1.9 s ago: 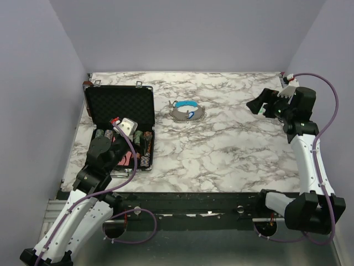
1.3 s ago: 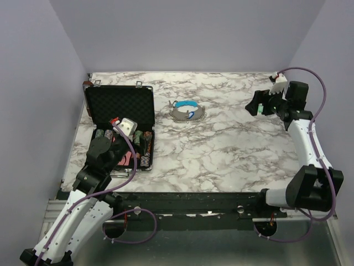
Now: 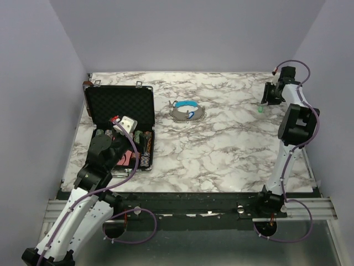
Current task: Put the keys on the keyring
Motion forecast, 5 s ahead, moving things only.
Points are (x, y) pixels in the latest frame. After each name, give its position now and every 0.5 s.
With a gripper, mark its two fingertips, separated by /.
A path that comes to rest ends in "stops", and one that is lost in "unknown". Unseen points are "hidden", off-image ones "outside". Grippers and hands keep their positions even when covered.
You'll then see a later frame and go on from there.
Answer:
key with green tag: (261, 109) (261, 109) (260, 109) (260, 109) (259, 109) (257, 111) (251, 121) (235, 139) (226, 150) (224, 152) (224, 154)
robot's left gripper: (132, 124)/(150, 133) (132, 124)/(150, 133) (132, 124)/(150, 133) (132, 124)/(150, 133) (132, 124)/(150, 133) (132, 124)/(150, 133) (153, 126)/(165, 140) (191, 144)/(196, 163) (206, 145)/(211, 160) (221, 142)/(223, 149) (224, 147)/(225, 151)
robot's right gripper: (261, 103)/(268, 105) (259, 105)/(265, 106) (257, 104)/(262, 105) (256, 104)/(260, 105) (258, 105)/(259, 105) (257, 106)/(257, 106) (256, 104)/(256, 104) (233, 137)/(233, 137) (226, 146)/(226, 146) stops

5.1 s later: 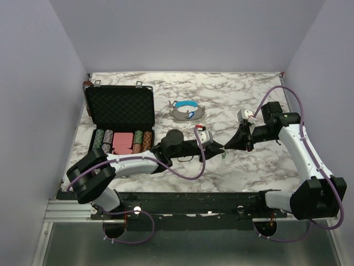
key with green tag: (223, 154) (221, 154) (210, 161) (208, 162) (209, 162) (206, 157) stops
robot's left gripper: (224, 147)/(225, 151) (224, 150)/(224, 150) (209, 159)/(209, 159) (208, 160)/(208, 160) (208, 159)/(208, 159) (207, 153)/(207, 153) (205, 157)/(205, 157) (206, 153)/(206, 153) stops
robot's right gripper: (224, 146)/(224, 146) (224, 147)/(224, 147) (225, 150)/(223, 136) (214, 158)/(211, 152) (213, 159)/(211, 154) (214, 156)/(212, 148) (211, 154)/(208, 148) (208, 155)/(206, 150) (207, 154)/(206, 151) (207, 152)/(206, 151) (207, 152)/(207, 152)

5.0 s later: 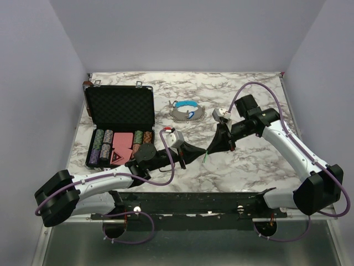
key with green tag: (205, 157) (206, 157) (208, 162) (207, 163) (207, 163) (208, 163) (208, 163) (202, 160) (198, 153) (196, 151) (197, 150)
robot's left gripper: (206, 151)/(206, 151) (200, 146)/(205, 155) (197, 146)/(201, 159) (207, 156)/(208, 161) (209, 157)/(209, 158) (210, 157)/(210, 157) (210, 157)/(210, 157) (202, 158)/(202, 158) (195, 153)/(195, 153) (196, 147)/(196, 147) (197, 146)/(197, 146)
robot's right gripper: (207, 152)/(207, 152) (208, 152)/(208, 152) (212, 158)/(212, 158) (211, 158)/(211, 158) (211, 158)/(211, 158) (211, 159)/(211, 159) (211, 159)/(211, 159) (208, 158)/(207, 155) (206, 153)/(205, 148) (201, 149)/(199, 144) (198, 148)/(197, 146)

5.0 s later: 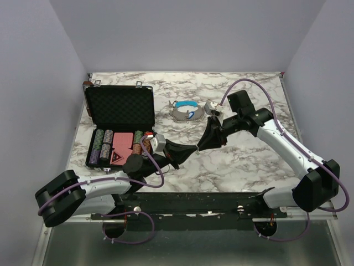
key with green tag: (197, 150) (198, 150) (206, 150) (206, 151) (206, 151) (206, 151) (206, 151) (196, 153) (197, 149) stops
robot's left gripper: (197, 147)/(197, 147) (193, 142)/(197, 148) (190, 142)/(195, 153) (202, 148)/(204, 153) (205, 150)/(206, 152) (206, 149)/(206, 150) (206, 149)/(206, 149) (195, 149)/(195, 149) stops
robot's right gripper: (198, 149)/(197, 146) (199, 145)/(199, 145) (207, 148)/(207, 148) (207, 148)/(207, 148) (207, 148)/(207, 148) (207, 149)/(207, 149) (207, 149)/(207, 149) (208, 145)/(206, 140) (202, 145)/(200, 140) (200, 146)/(198, 142) (198, 147)/(198, 145)

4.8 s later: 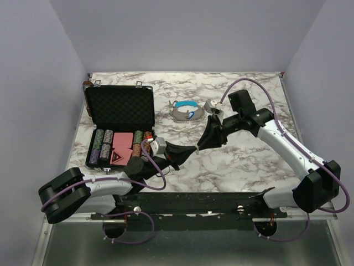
key with green tag: (197, 150) (197, 151) (203, 149) (206, 153) (204, 154) (203, 154) (201, 154) (201, 149) (201, 145) stops
robot's left gripper: (196, 147)/(196, 147) (196, 147)/(196, 147) (185, 136)/(193, 150) (194, 144)/(200, 157) (202, 148)/(205, 155) (206, 151)/(206, 152) (200, 151)/(200, 151) (198, 145)/(198, 145) (200, 142)/(200, 142) stops
robot's right gripper: (199, 148)/(198, 144) (198, 147)/(198, 147) (203, 143)/(203, 143) (207, 150)/(207, 150) (207, 150)/(207, 150) (207, 150)/(207, 150) (209, 147)/(208, 138) (204, 143)/(203, 137) (203, 141)/(202, 138) (201, 142)/(201, 141) (201, 142)/(201, 142)

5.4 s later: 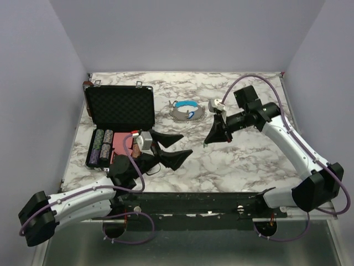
key with green tag: (205, 145) (206, 149) (208, 153) (208, 154) (208, 154) (209, 154) (209, 154) (209, 154) (205, 152) (202, 150) (200, 149)
robot's left gripper: (184, 136)/(193, 150) (196, 147)/(201, 160) (202, 151)/(204, 158) (204, 150)/(206, 156) (207, 150)/(208, 153) (209, 149)/(209, 151) (208, 150)/(209, 151) (209, 151)/(209, 151) (205, 150)/(205, 150) (201, 147)/(201, 147) (201, 146)/(201, 146)
robot's right gripper: (205, 142)/(205, 142) (209, 148)/(209, 148) (210, 150)/(210, 150) (209, 150)/(209, 150) (209, 150)/(209, 150) (209, 150)/(209, 150) (209, 150)/(209, 150) (209, 150)/(209, 150) (208, 152)/(207, 146) (207, 149)/(205, 143) (205, 148)/(203, 143)

